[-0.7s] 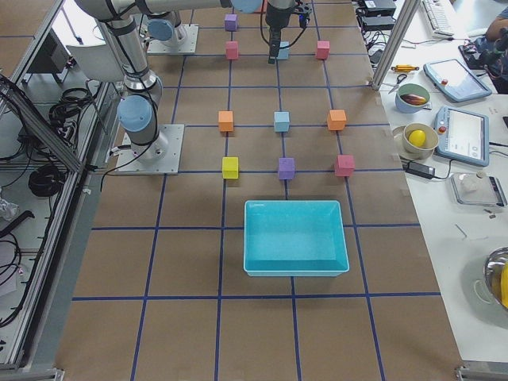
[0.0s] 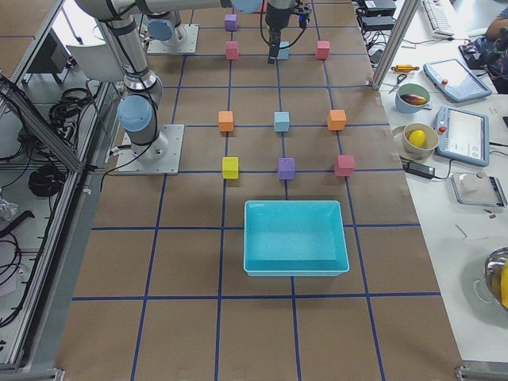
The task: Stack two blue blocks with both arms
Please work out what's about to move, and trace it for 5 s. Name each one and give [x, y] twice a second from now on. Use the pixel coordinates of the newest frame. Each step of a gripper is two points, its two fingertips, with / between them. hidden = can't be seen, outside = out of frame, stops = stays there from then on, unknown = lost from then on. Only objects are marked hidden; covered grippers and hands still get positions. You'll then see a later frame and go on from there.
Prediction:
light blue block: [281, 121] [281, 121] [281, 121] [281, 121] [281, 121] [281, 121] [281, 121] [279, 117] [273, 102] [266, 88] [261, 78]
right gripper: [271, 64]/[271, 57] [271, 67]/[271, 60] [270, 70]/[271, 63] [278, 82]/[279, 75] [293, 100]/[292, 92] [289, 111]/[288, 102] [285, 121]/[284, 112] [280, 123]/[280, 113] [274, 107]/[273, 99] [267, 91]/[267, 84] [262, 80]/[262, 74]

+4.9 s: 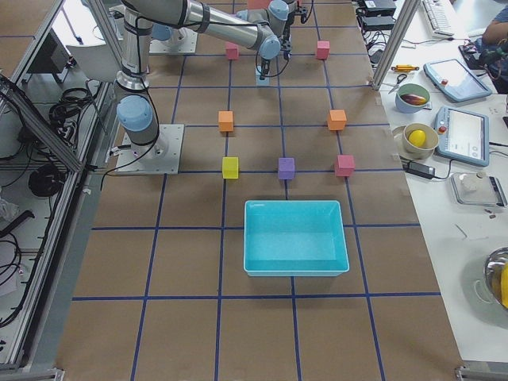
light blue block: [283, 50] hidden hidden hidden hidden hidden hidden [254, 69] stops
right gripper: [263, 79]/[263, 73] [259, 82]/[259, 75] [256, 84]/[256, 77] [263, 83]/[263, 76] [274, 79]/[274, 72] [273, 78]/[273, 71] [273, 76]/[273, 69] [272, 74]/[272, 67] stops
left gripper: [284, 53]/[283, 47] [281, 47]/[281, 41] [278, 41]/[278, 35] [270, 40]/[270, 34] [261, 46]/[261, 39] [260, 56]/[259, 49] [258, 66]/[258, 59] [257, 72]/[256, 65] outside outside outside

